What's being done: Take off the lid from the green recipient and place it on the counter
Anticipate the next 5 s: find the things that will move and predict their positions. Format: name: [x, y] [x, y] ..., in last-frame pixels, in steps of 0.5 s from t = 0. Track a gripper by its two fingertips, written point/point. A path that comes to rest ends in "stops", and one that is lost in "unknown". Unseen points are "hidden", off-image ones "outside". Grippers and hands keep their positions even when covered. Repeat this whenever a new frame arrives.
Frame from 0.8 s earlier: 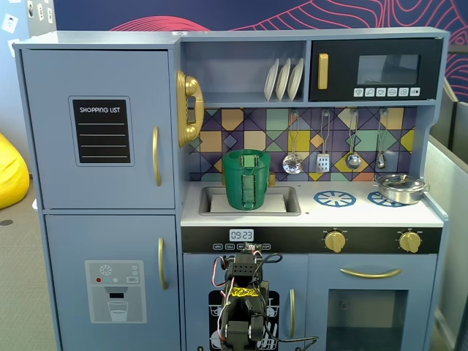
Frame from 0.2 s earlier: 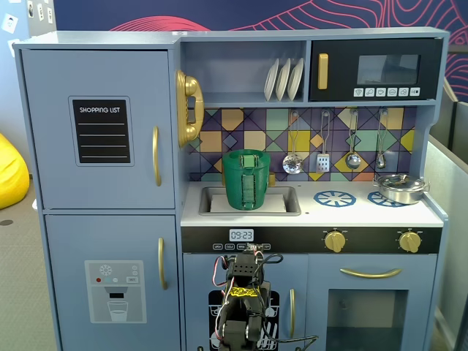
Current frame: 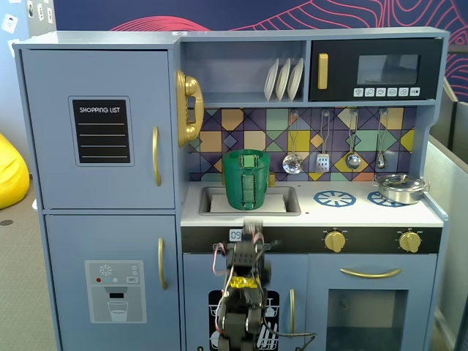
green plastic lid: [246, 159] [246, 159] [246, 159] [246, 159] [252, 158] [279, 157] [305, 155] [327, 157] [328, 177] [329, 196] [330, 203]
black robot gripper: [247, 249]/[253, 249] [242, 184]/[249, 183] [239, 171]/[254, 171] [240, 162]/[257, 162] [249, 159]/[261, 159] [272, 158]/[284, 159] [294, 157]/[307, 158] [310, 158]/[324, 161] [302, 171]/[315, 174] [294, 184]/[307, 187] [265, 216]/[275, 218]

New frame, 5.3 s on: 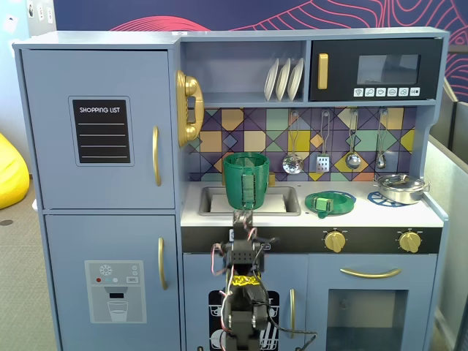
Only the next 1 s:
black robot gripper: [241, 243]/[246, 243] [243, 258]/[249, 258] [239, 273]/[245, 273]

